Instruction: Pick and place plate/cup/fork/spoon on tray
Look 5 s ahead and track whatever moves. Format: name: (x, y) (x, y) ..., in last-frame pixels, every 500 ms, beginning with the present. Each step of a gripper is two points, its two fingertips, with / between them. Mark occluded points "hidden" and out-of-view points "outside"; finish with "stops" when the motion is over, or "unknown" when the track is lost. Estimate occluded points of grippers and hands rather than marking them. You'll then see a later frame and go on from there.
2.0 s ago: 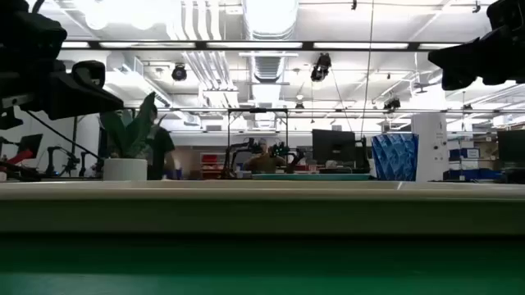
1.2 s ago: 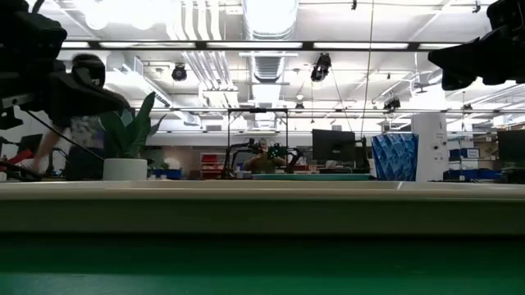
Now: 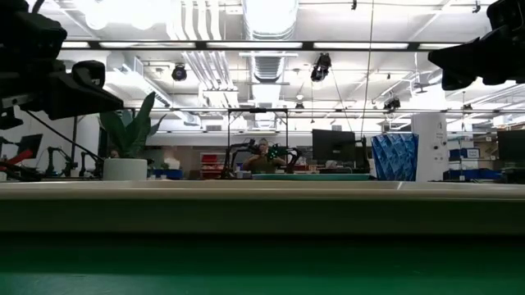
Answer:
right gripper: (429, 56)/(429, 58) (428, 53)/(428, 55) (426, 30)/(426, 33) outside outside (321, 1)/(322, 2) (294, 22)/(296, 23) (272, 77)/(273, 77) (268, 134)/(270, 134) (268, 154)/(270, 154) (266, 160)/(271, 161)

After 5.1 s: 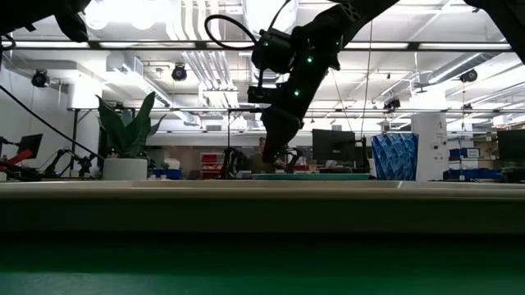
teal plate: (311, 178) (311, 178) (311, 178) (307, 178) (288, 175) (280, 167) (264, 144) (244, 120) (224, 99) (195, 86) (181, 119)
right gripper: (265, 161)/(271, 162) (263, 170)/(270, 171) (266, 179)/(272, 178) (267, 180)/(271, 179) (266, 175)/(267, 174) (261, 161)/(262, 161) (252, 135)/(254, 135) (240, 101)/(243, 102) (221, 67)/(224, 68) (189, 43)/(193, 45) (177, 90)/(181, 91)

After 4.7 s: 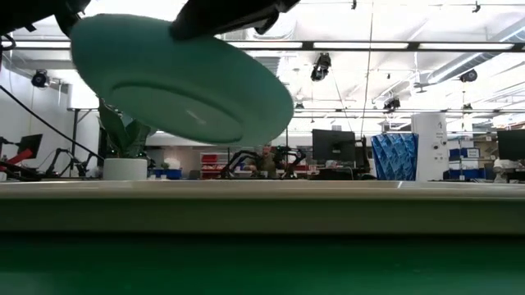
teal plate: (182, 80) (180, 145) (184, 162) (187, 176) stops
right gripper: (174, 34)/(178, 37) (180, 128)/(183, 127) (187, 157)/(190, 155) (193, 179)/(197, 177) (191, 174)/(200, 172) (196, 136)/(206, 136) (237, 60)/(242, 62) (268, 61)/(272, 63) (312, 72)/(314, 73) (351, 91)/(351, 92) (375, 117)/(370, 116)

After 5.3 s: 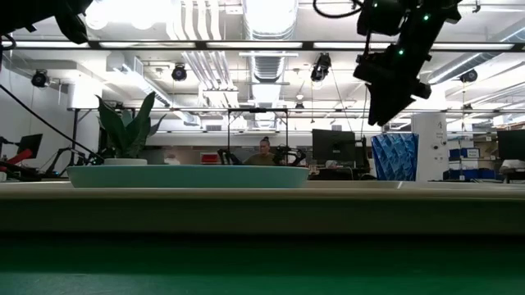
blue textured cup: (395, 159) (395, 159) (395, 159) (395, 159) (395, 159) (395, 159) (395, 158) (391, 152) (375, 130) (355, 120) (341, 116)
right gripper: (381, 125)/(371, 125) (381, 138)/(371, 139) (382, 140)/(371, 141) (381, 143)/(375, 143) (379, 144)/(377, 143) (379, 144)/(377, 143) (379, 143)/(377, 143) (375, 135)/(374, 134) (361, 111)/(360, 110) (341, 98)/(340, 98) (329, 91)/(327, 90)

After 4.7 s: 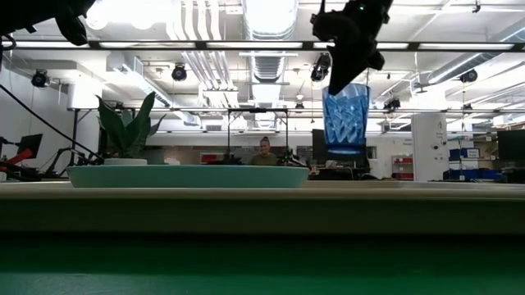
blue textured cup: (345, 118) (339, 114) (333, 110) (328, 119) (328, 135) (332, 140) (337, 145) (329, 145) (324, 147) (324, 145) (328, 137)
right gripper: (332, 95)/(331, 94) (327, 88)/(325, 87) (321, 82)/(320, 81) (316, 89)/(315, 89) (317, 106)/(315, 105) (326, 111)/(324, 110) (336, 116)/(333, 115) (327, 117)/(324, 115) (320, 119)/(318, 117) (321, 116)/(319, 115) (326, 107)/(324, 107)

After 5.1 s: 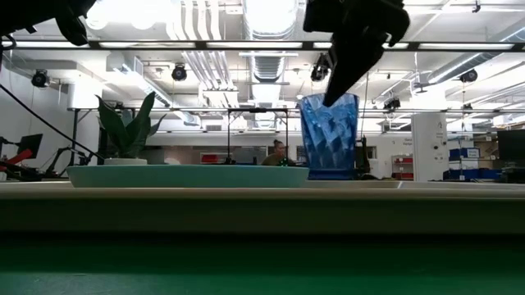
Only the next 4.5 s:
blue textured cup: (329, 136) (342, 150) stops
right gripper: (327, 106)/(325, 105) (340, 124)/(337, 123) (340, 126)/(337, 125) (334, 120)/(331, 118) (352, 107)/(350, 105) (363, 99)/(361, 98) outside outside outside outside

